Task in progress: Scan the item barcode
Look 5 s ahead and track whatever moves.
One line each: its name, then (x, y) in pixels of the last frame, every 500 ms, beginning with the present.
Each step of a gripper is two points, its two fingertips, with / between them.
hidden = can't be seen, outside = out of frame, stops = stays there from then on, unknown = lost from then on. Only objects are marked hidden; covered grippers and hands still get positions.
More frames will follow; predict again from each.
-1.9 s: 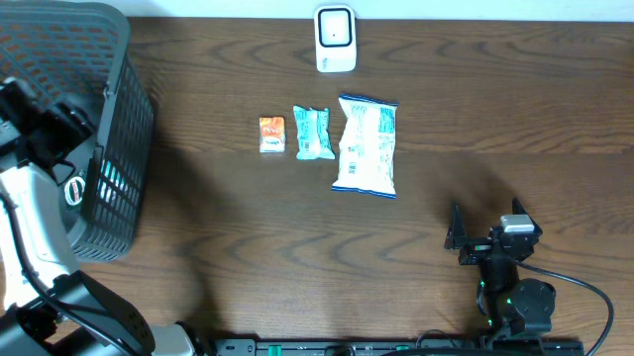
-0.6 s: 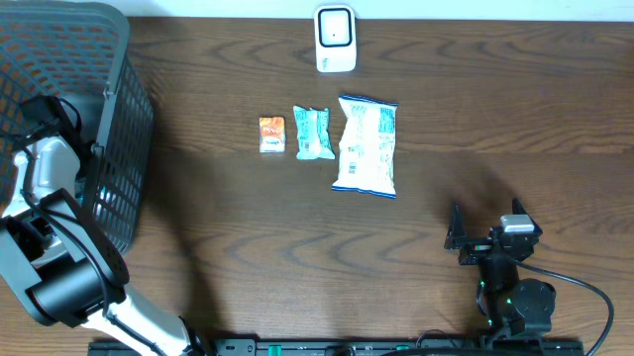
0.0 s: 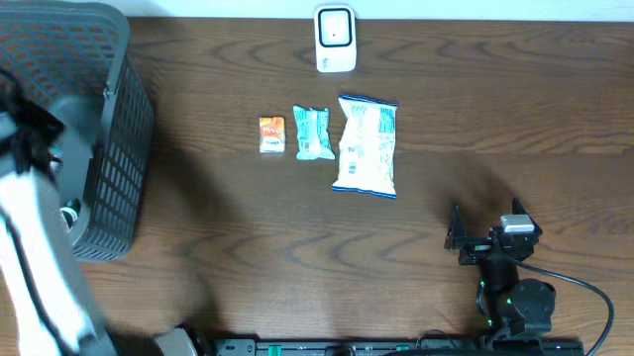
small teal tissue pack: (52, 156) (134, 95) (243, 111) (245, 140) stops
dark green packet with white ring: (64, 219) (62, 221) (62, 221) (62, 221) (62, 221) (62, 221) (62, 221) (62, 221) (82, 179) (114, 110) (191, 100)
robot's left gripper: (23, 133)/(24, 131) (122, 41)/(124, 41) (243, 94)/(245, 94) (239, 110)/(252, 112) (92, 55)/(148, 41) outside/(18, 144) (29, 226)/(71, 194) (51, 236)/(91, 207) (67, 224)/(87, 208) outside/(6, 90) (219, 81)/(246, 74)

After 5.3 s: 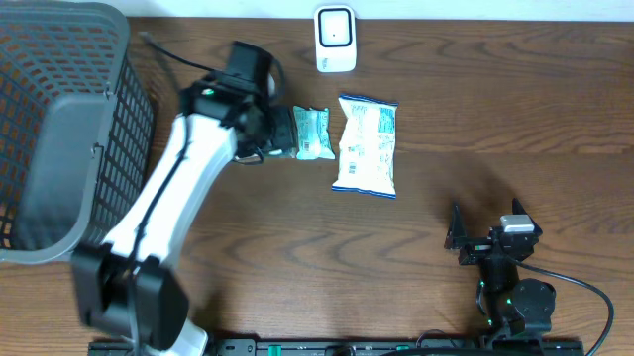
dark green packet with white ring: (279, 146) (280, 168) (281, 174) stops
robot's left gripper: (262, 139)/(290, 137) (263, 165)/(294, 164) (234, 118)/(277, 114) outside/(39, 69) outside/(15, 142) outside/(33, 158) stops
robot's right gripper: (455, 203)/(509, 200) (455, 203)/(509, 200) (455, 203)/(509, 200) (455, 203)/(509, 200) (455, 203)/(509, 200) (455, 203)/(509, 200) (455, 203)/(509, 200) (455, 203)/(509, 200) (455, 203)/(509, 200) (455, 203)/(509, 200) (450, 201)/(488, 203)

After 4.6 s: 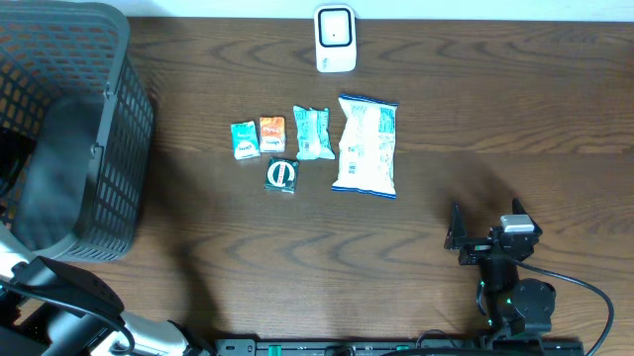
large white snack bag: (367, 146) (367, 146) (367, 146) (367, 146) (367, 146) (367, 146) (365, 146) (367, 144) (376, 138) (377, 136) (376, 127)
robot's right gripper: (455, 203)/(509, 200) (451, 200)/(483, 205) (504, 187)/(505, 190) (570, 156)/(588, 145) (435, 72)/(482, 80) (392, 117)/(423, 137) (364, 136)/(399, 145) (361, 140)/(361, 140) (379, 96)/(379, 96) (383, 105)/(416, 105) (352, 129)/(357, 129)

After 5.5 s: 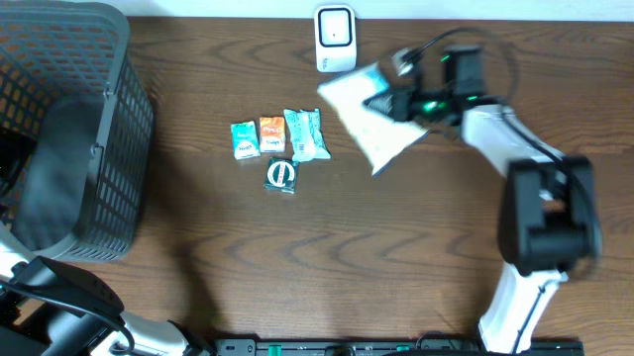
large white snack bag: (374, 117) (361, 63) (345, 67) (367, 88) (388, 107) (406, 125) (424, 143) (429, 147) (429, 147) (428, 147) (424, 141)
robot's right gripper: (367, 97)/(367, 97) (359, 48)/(359, 48) (339, 56)/(339, 56) (343, 58)/(343, 58) (443, 102)/(443, 102) (412, 135)/(433, 129) (320, 150)/(346, 134) (369, 124)/(408, 109) (448, 127)/(492, 131) (430, 139)/(459, 149) (425, 140)/(425, 140)

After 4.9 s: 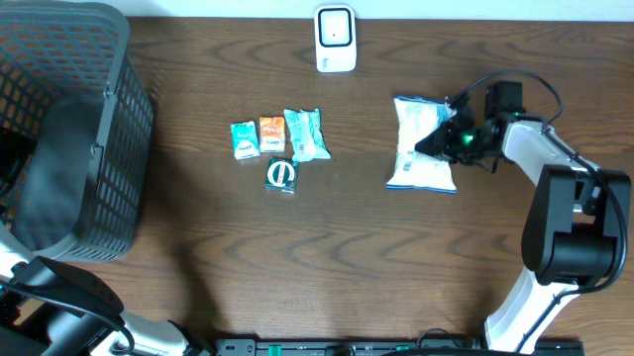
large white snack bag: (423, 144) (428, 119) (407, 148) (453, 136) (457, 139) (456, 140) (446, 140) (404, 140) (371, 161) (370, 163) (364, 171)
robot's right gripper: (420, 145)/(420, 145) (438, 126)/(438, 126) (360, 158)/(378, 146) (379, 113)/(389, 109) (489, 111)/(509, 115) (501, 132)/(510, 135) (453, 120)/(453, 120) (384, 136)/(384, 136) (358, 149)/(358, 149) (390, 139)/(390, 139) (382, 162)/(382, 162)

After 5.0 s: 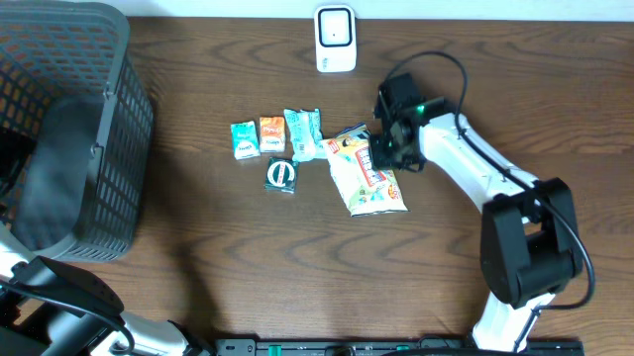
large white snack bag: (364, 171) (364, 171) (378, 172) (378, 172) (379, 177) (384, 186) (394, 195) (394, 196) (393, 193) (389, 181) (386, 170)
robot's right gripper: (382, 162)/(382, 162) (369, 161)/(369, 161) (384, 173)/(384, 173) (386, 149)/(386, 149) (376, 163)/(376, 163) (356, 150)/(356, 150) (384, 137)/(391, 135) (408, 191)/(409, 191) (395, 217)/(395, 217) (399, 170)/(399, 170) (377, 188)/(377, 188)

